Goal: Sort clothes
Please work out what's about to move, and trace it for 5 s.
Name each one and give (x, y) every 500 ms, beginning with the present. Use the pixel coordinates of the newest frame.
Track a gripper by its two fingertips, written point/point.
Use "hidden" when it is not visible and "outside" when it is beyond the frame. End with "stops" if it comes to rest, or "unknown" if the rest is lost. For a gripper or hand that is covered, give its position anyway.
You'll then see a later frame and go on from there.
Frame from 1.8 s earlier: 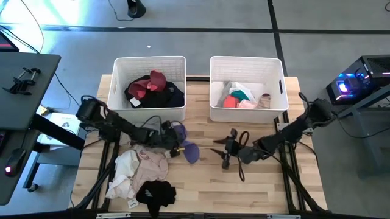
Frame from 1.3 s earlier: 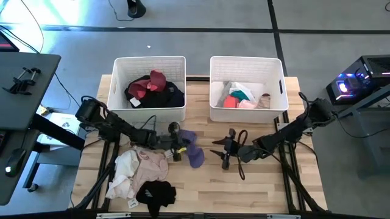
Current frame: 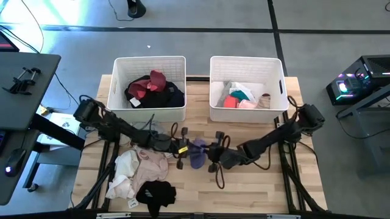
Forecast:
purple sock: (199, 147) (219, 116) (240, 85) (245, 83) (246, 89) (248, 94) stops
purple sock: (197, 157) (196, 156) (196, 156) (196, 156) (196, 156) (196, 156) (198, 156) (200, 156) (202, 146) (223, 108) (248, 71)
robot's left gripper: (201, 150)/(201, 153) (189, 140)/(190, 148) (189, 140)/(190, 147) (189, 140)/(190, 147) (189, 140)/(190, 147) (190, 147)/(189, 153) (195, 149)/(194, 153) (198, 152)/(198, 152) (199, 151)/(199, 152) (188, 140)/(188, 142) (189, 141)/(188, 142)
robot's right gripper: (200, 147)/(200, 146) (215, 129)/(215, 129) (242, 81)/(243, 81) (253, 76)/(260, 72) (239, 101)/(244, 95) (220, 150)/(221, 143) (205, 161)/(206, 153) (202, 154)/(203, 147) (202, 151)/(202, 150) (217, 114)/(217, 114) (256, 66)/(256, 66)

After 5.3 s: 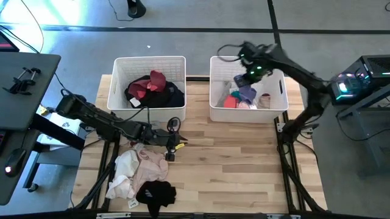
purple sock: (242, 83) (240, 94) stops
larger gray garment: (149, 131) (149, 131) (149, 131) (149, 131) (149, 131) (149, 131) (149, 131) (163, 138) (180, 147) (177, 147) (196, 145)
small gray garment: hidden hidden hidden hidden hidden hidden hidden hidden (179, 151) (176, 151) (197, 150)
robot's left gripper: (188, 141)/(188, 142) (186, 142)/(186, 144) (186, 143)/(186, 144) (187, 144)/(187, 146) (195, 140)/(195, 142) (166, 138)/(166, 139) (154, 133)/(157, 137) (177, 145)/(177, 145) (181, 148)/(181, 148) (181, 147)/(181, 147) (177, 143)/(178, 148)
robot's right gripper: (247, 84)/(247, 84) (240, 99)/(240, 99) (238, 86)/(243, 83) (229, 100)/(234, 92) (213, 150)/(215, 140) (207, 149)/(210, 139) (204, 142)/(208, 133) (201, 156)/(201, 147) (188, 149)/(188, 140) (177, 149)/(177, 146) (195, 143)/(195, 143)

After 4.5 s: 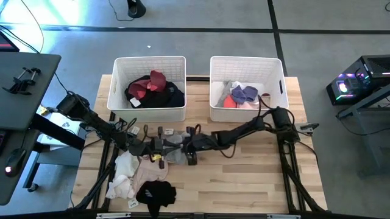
larger gray garment: (177, 147) (196, 145) (221, 117) (243, 86) (244, 96) stops
small gray garment: (176, 151) (197, 150) (210, 148) (212, 145) (212, 145) (212, 145) (212, 145) (211, 145) (207, 144) (210, 135) (226, 110)
robot's left gripper: (181, 147)/(181, 147) (177, 143)/(178, 148) (177, 135)/(179, 140) stops
robot's right gripper: (177, 149)/(177, 146) (195, 143)/(195, 143) (225, 107)/(225, 107) (250, 73)/(250, 73) (247, 94)/(249, 93) (247, 79)/(254, 74) (216, 138)/(215, 129) (210, 147)/(211, 139) (212, 149)/(212, 148) (212, 125)/(212, 124) (241, 78)/(241, 78)

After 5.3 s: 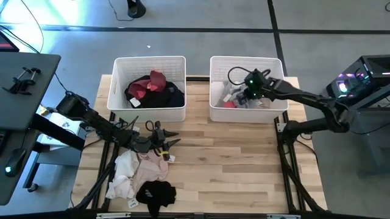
larger pale pink garment: (150, 168) (150, 168) (150, 168) (150, 168) (150, 168) (154, 167) (170, 156) (177, 149) (187, 135) (200, 118) (246, 71)
small pale pink garment: (152, 159) (152, 159) (152, 159) (152, 159) (152, 159) (156, 159) (171, 149) (176, 144) (182, 142) (190, 141) (191, 141)
black garment with white logo: (156, 195) (156, 195) (156, 195) (156, 195) (156, 195) (157, 195) (164, 189) (167, 184) stops
robot's left gripper: (179, 134)/(181, 139) (179, 134)/(181, 139) (179, 134)/(181, 139) (179, 136)/(180, 140) (167, 159)/(166, 164) (157, 168)/(157, 170) (174, 153)/(174, 153) (182, 146)/(182, 146) (176, 132)/(177, 135) (167, 128)/(172, 134) (167, 127)/(171, 133)
robot's right gripper: (244, 93)/(245, 92) (241, 102)/(244, 101) (236, 84)/(241, 80) (209, 117)/(211, 108) (194, 152)/(194, 143) (192, 152)/(192, 143) (192, 151)/(192, 143) (182, 151)/(182, 143) (178, 147)/(178, 146) (202, 113)/(202, 113) (251, 63)/(251, 63)

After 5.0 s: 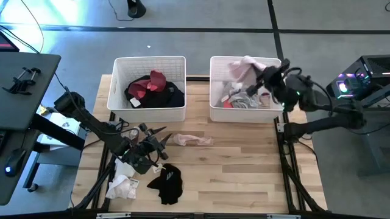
larger pale pink garment: (246, 71) (243, 89) stops
small pale pink garment: (191, 141) (191, 141) (191, 141) (191, 141) (191, 141) (191, 141) (191, 142) (206, 125) (222, 107) (238, 90) (241, 91)
robot's right gripper: (251, 63)/(251, 63) (239, 81)/(239, 81) (238, 86)/(243, 82) (225, 89)/(229, 82) (193, 146)/(192, 138) (186, 143)/(188, 136) (194, 144)/(194, 144) (213, 113)/(213, 113) (241, 75)/(241, 74) (244, 82)/(249, 78) (244, 92)/(248, 88)

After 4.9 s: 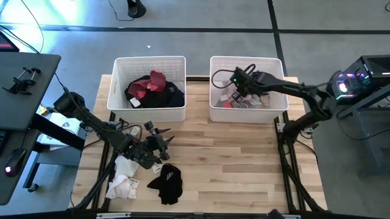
small pale pink garment: (237, 91) (258, 91) (262, 89) stops
black garment with white logo: (167, 184) (167, 184) (167, 184) (167, 184) (167, 174) (168, 149) (169, 124) (150, 81) (147, 76) (149, 80) (150, 79)
robot's left gripper: (171, 129)/(174, 135) (171, 129)/(174, 136) (171, 129)/(174, 136) (173, 157)/(173, 165) (170, 173)/(168, 179) (174, 174)/(174, 175) (170, 133)/(170, 133) (134, 65)/(134, 65) (145, 70)/(148, 73) (157, 74)/(161, 82) (152, 98)/(154, 104)
robot's right gripper: (242, 89)/(246, 85) (260, 91)/(264, 87) (232, 97)/(236, 92) (200, 139)/(201, 133) (199, 144)/(200, 138) (200, 143)/(201, 137) (196, 143)/(197, 137) stops

